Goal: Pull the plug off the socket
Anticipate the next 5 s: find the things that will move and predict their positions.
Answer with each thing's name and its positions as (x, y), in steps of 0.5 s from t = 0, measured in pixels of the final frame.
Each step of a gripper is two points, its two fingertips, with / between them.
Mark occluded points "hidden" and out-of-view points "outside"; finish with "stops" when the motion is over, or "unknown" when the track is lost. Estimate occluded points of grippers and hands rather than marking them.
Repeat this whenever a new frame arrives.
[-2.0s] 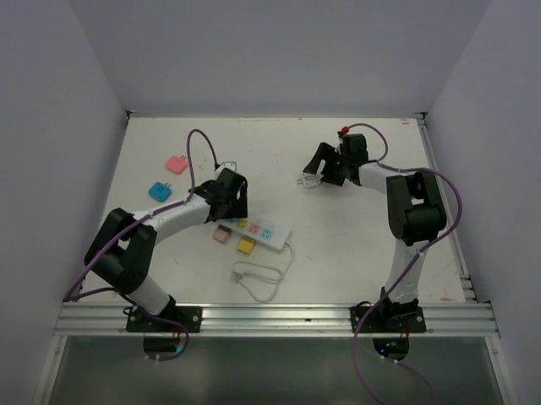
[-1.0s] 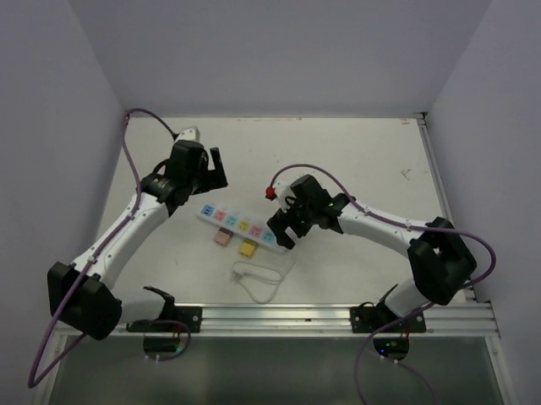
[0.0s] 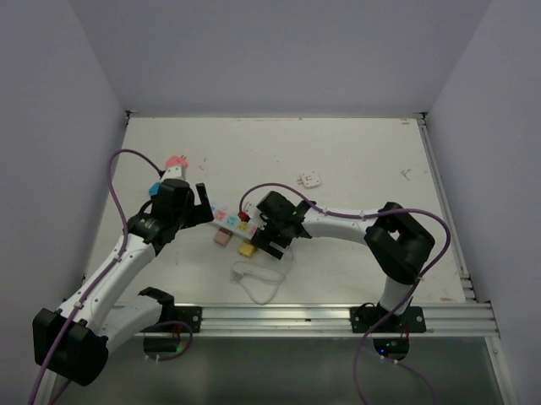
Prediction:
white power strip: (244, 227) (244, 224) (267, 208) (266, 205) (263, 204) (261, 203) (259, 201) (264, 196) (267, 193) stops
pinkish-brown plug: (223, 237) (222, 232) (244, 209) (243, 202) (239, 201) (238, 200) (236, 197) (229, 193) (223, 189) (212, 186) (212, 182)
yellow plug: (247, 248) (245, 246) (260, 228) (256, 222) (253, 221) (251, 219) (249, 217) (253, 209) (255, 205) stops
robot's left gripper: (181, 217)/(210, 210) (191, 219)/(218, 212) (210, 224)/(231, 213) (226, 227)/(241, 212) (231, 211)/(243, 197) (234, 206)/(241, 197) (235, 201)/(239, 195) (227, 197)/(231, 191) (220, 192)/(223, 187) (209, 191)/(212, 185) (207, 188)/(212, 177)
robot's right gripper: (272, 252)/(282, 229) (271, 249)/(282, 229) (284, 238)/(302, 225) (274, 238)/(293, 228) (271, 236)/(289, 227) (270, 236)/(288, 227) (270, 234)/(288, 225) (268, 229)/(286, 222) (272, 224)/(291, 219) stops

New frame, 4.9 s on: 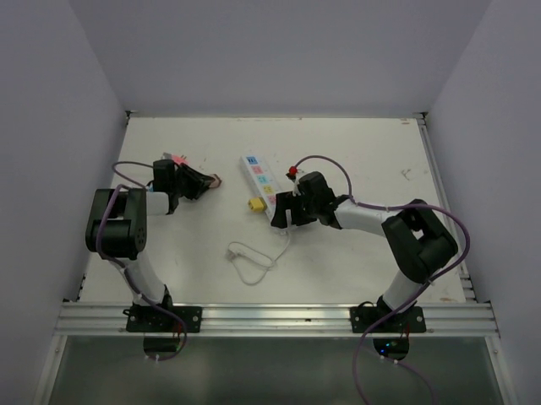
yellow plug: (257, 204) (257, 204) (257, 204) (257, 204) (258, 205) (258, 205) (258, 205) (246, 197) (235, 203) (234, 200) (232, 199)
robot's left gripper: (210, 185)/(213, 179) (196, 191)/(209, 172) (193, 206)/(208, 188) (233, 215)/(247, 199) (250, 209)/(261, 197) (256, 206)/(260, 201) (255, 206)/(260, 202) (246, 203)/(250, 198) (229, 202)/(233, 197) (232, 201)/(236, 196) (220, 205)/(236, 188)

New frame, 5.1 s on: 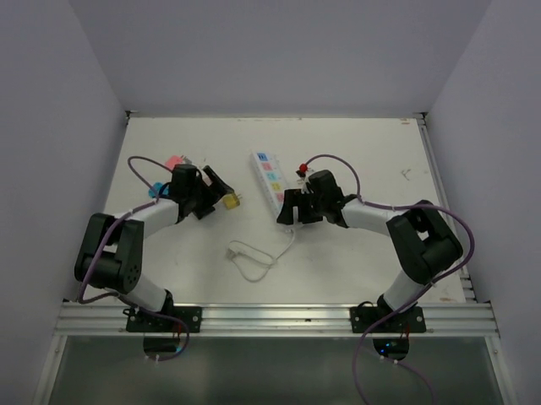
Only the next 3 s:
white power strip: (277, 188) (293, 193) (292, 201) stops
robot's left gripper: (214, 207)/(232, 190) (166, 173)/(193, 160) (109, 162)/(145, 148) (77, 161)/(118, 145) (37, 164)/(81, 143) (34, 174)/(77, 151) (33, 180)/(74, 155)
robot's right gripper: (280, 220)/(298, 217) (293, 226)/(315, 221) (294, 238)/(319, 229) (313, 182)/(346, 175) (435, 173)/(479, 182) (436, 180)/(482, 187) (435, 180)/(480, 187)

